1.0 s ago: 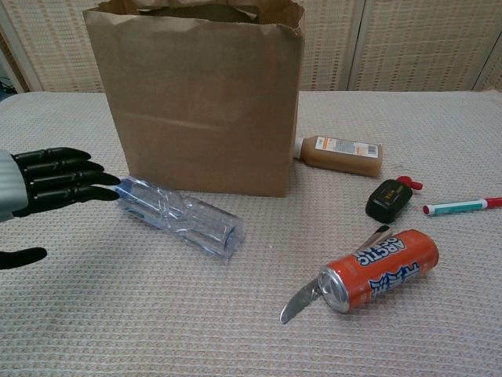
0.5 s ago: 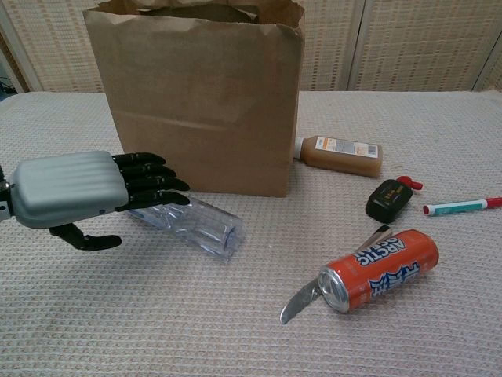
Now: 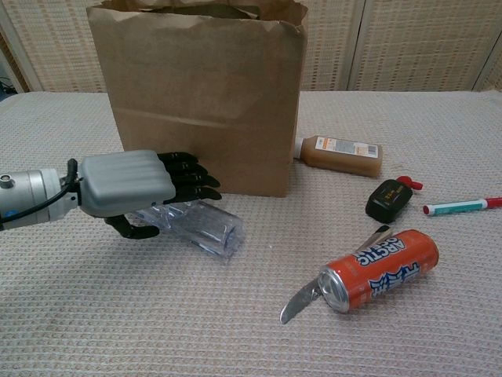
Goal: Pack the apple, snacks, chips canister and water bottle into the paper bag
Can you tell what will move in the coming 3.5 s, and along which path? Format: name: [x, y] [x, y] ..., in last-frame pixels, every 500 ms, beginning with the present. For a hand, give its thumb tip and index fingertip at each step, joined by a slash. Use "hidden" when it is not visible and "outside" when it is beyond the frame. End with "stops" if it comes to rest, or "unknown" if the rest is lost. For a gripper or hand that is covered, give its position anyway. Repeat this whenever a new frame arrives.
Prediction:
clear plastic water bottle: [181, 217] [171, 224] [107, 168] hidden hidden hidden [225, 17] hidden
five-fingered robot hand: [158, 231]/[220, 197] [157, 232]/[208, 207] [102, 185]/[140, 146] outside outside outside outside outside

